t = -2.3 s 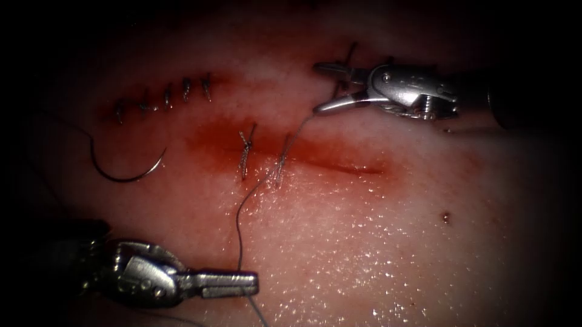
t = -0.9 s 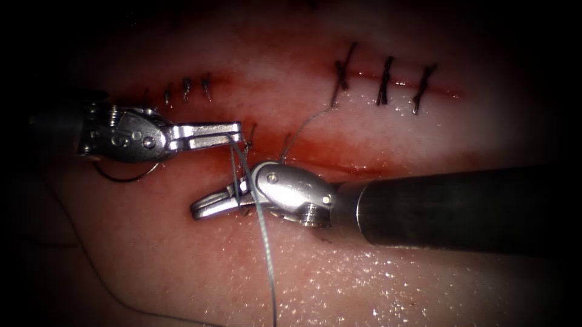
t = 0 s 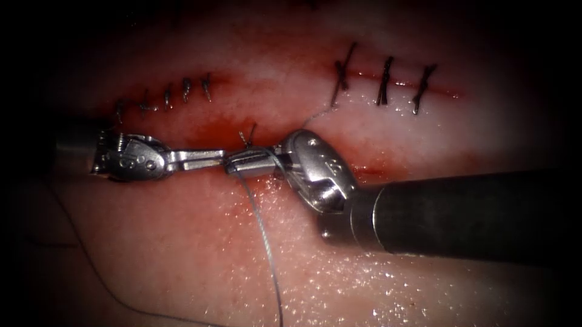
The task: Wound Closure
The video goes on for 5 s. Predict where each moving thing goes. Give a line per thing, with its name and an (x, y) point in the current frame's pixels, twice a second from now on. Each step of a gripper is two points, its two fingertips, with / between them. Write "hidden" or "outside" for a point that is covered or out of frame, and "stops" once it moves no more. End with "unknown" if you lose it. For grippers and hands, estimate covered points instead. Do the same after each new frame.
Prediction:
grey suture thread: (209, 259) (229, 261) (246, 263) (250, 263) (251, 264) (250, 263) (238, 251) (227, 236) (223, 204) (216, 177) (218, 177)
left gripper: (227, 153)/(227, 163) (264, 166)/(264, 175) (295, 176)/(295, 185) (300, 175)/(300, 184) (302, 179)/(302, 187) (300, 177)/(300, 186) (274, 142)/(275, 151) (250, 100)/(253, 109) (301, 29)/(304, 38) outside outside
right gripper: (226, 160)/(226, 170) (254, 128)/(249, 144) (282, 107)/(272, 125) (301, 124)/(293, 133) (295, 126)/(291, 131) (287, 122)/(285, 125) (278, 135)/(276, 139) (268, 158)/(266, 163) (266, 182)/(263, 187) (266, 183)/(262, 188) (266, 193)/(262, 199)

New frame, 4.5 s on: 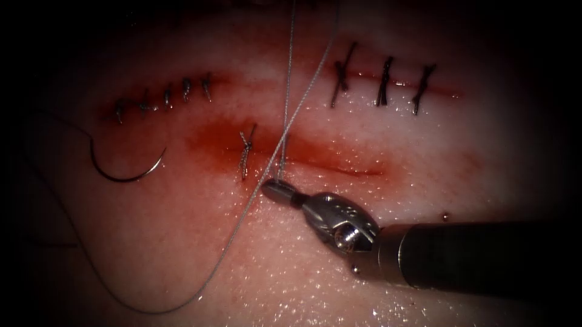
grey suture thread: (216, 177) (218, 177) (221, 177) (220, 181) (216, 186) (207, 188) (205, 191) (204, 197) (203, 235) (198, 281) (180, 278)
left gripper: outside outside (310, 0)/(314, 5) (306, 4)/(309, 11) (300, 11)/(302, 22) (286, 18)/(287, 30) (284, 24)/(286, 35) (285, 38)/(287, 50) (324, 121)/(325, 135) (408, 238)/(409, 253) (467, 271)/(471, 280)
right gripper: (266, 183)/(262, 188) (266, 193)/(262, 199) (284, 197)/(271, 215) (300, 179)/(281, 210) (306, 151)/(287, 188) (286, 129)/(266, 163) (260, 119)/(241, 155) (247, 112)/(234, 135) (277, 100)/(268, 120) (345, 85)/(327, 124) (372, 76)/(354, 115)

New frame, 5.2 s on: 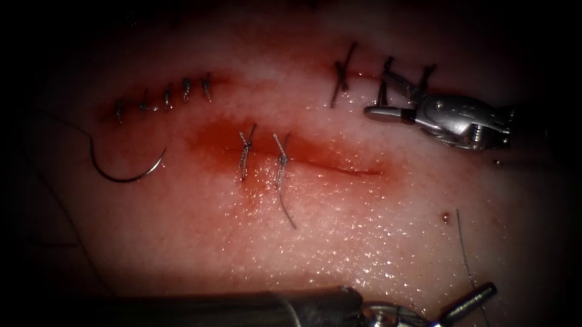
left gripper: (491, 284)/(496, 292) (413, 251)/(416, 270) (335, 217)/(337, 249) (293, 198)/(293, 236) (300, 201)/(299, 231) (290, 200)/(291, 208) (287, 197)/(289, 205) (286, 197)/(288, 205) (288, 201)/(289, 209) (260, 226)/(261, 234) (192, 261)/(196, 278)
right gripper: (383, 73)/(365, 112) (372, 95)/(356, 137) (360, 117)/(347, 163) (352, 132)/(341, 179) (348, 138)/(338, 184) (335, 149)/(327, 194) (286, 156)/(281, 199) (250, 158)/(248, 200) (235, 158)/(236, 187) (237, 157)/(237, 180) (248, 148)/(249, 192)

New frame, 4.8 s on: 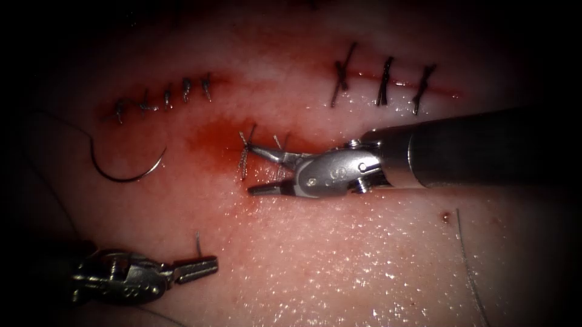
grey suture thread: (173, 277) (173, 277) (173, 277) (173, 277) (173, 277) (173, 277) (173, 277) (173, 277) (173, 277) (171, 275) (163, 259)
left gripper: (216, 259)/(217, 268) (156, 265)/(165, 294) (97, 271)/(113, 319) outside outside (103, 202)/(135, 266) (124, 170)/(156, 225) (142, 152)/(168, 193) (149, 159)/(165, 185) (153, 164)/(158, 173) (165, 166)/(170, 177)
right gripper: (246, 146)/(248, 191) (251, 150)/(250, 194) (255, 154)/(252, 198) (255, 157)/(252, 200) (257, 158)/(254, 201) (267, 155)/(264, 200) (304, 142)/(299, 190) (324, 136)/(318, 185) (322, 139)/(316, 187) (321, 142)/(315, 190) (337, 139)/(330, 187)

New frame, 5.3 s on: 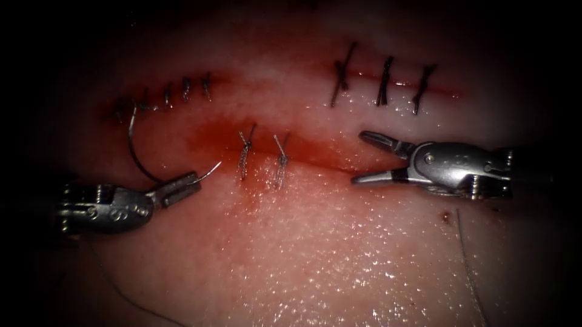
curved suture needle: (162, 163) (255, 171) (280, 187) (305, 202) (309, 206) (306, 207) (304, 198) (308, 180) (307, 169) (301, 173) (307, 193)
grey suture thread: (159, 241) (186, 163) (208, 155) (229, 146) (234, 145) (234, 145) (228, 142) (222, 137) (217, 135) (216, 137) (226, 141)
left gripper: (195, 174)/(200, 186) (290, 196)/(293, 211) (310, 217)/(311, 232) (330, 239)/(329, 252) (332, 244)/(330, 258) (329, 245)/(327, 260) (322, 233)/(322, 258) (317, 204)/(323, 259) (318, 193)/(326, 246) (326, 209)/(328, 222) (325, 227)/(326, 240)
right gripper: (360, 134)/(352, 181) (387, 129)/(386, 172) (350, 142)/(354, 175) (313, 155)/(323, 178) (293, 161)/(306, 183) (283, 173)/(293, 188) (286, 179)/(289, 185) (296, 161)/(297, 167) (298, 152)/(299, 158) (293, 154)/(293, 163) (296, 154)/(299, 177)

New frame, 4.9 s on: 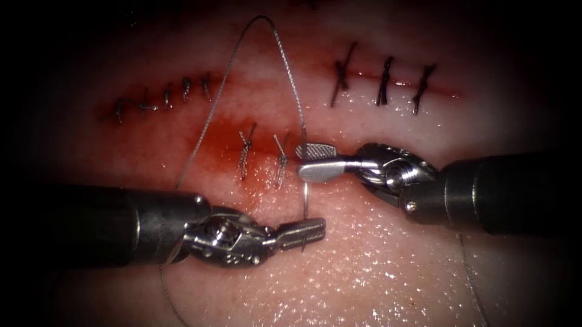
curved suture needle: (305, 187) (309, 197) (309, 197) (317, 185) (325, 163) (337, 136) (329, 116) (325, 110) (325, 109) (317, 124) (307, 142)
grey suture thread: (223, 139) (228, 143) (228, 143) (232, 141) (231, 138) (235, 141) (227, 149) (222, 154) (220, 157) (216, 172) (211, 189)
left gripper: (324, 222)/(325, 235) (327, 229)/(326, 242) (327, 228)/(326, 242) (312, 197)/(311, 250) (306, 203)/(309, 212) (303, 185)/(306, 195) (310, 178)/(313, 187) (310, 181)/(312, 192) stops
right gripper: (296, 151)/(298, 172) (295, 154)/(295, 175) (292, 151)/(288, 167) (299, 148)/(297, 157) (309, 118)/(306, 128) (322, 87)/(318, 100) (316, 72)/(313, 85) (310, 69)/(307, 82) (308, 72)/(305, 85) (304, 88)/(301, 101) (299, 108)/(297, 120)

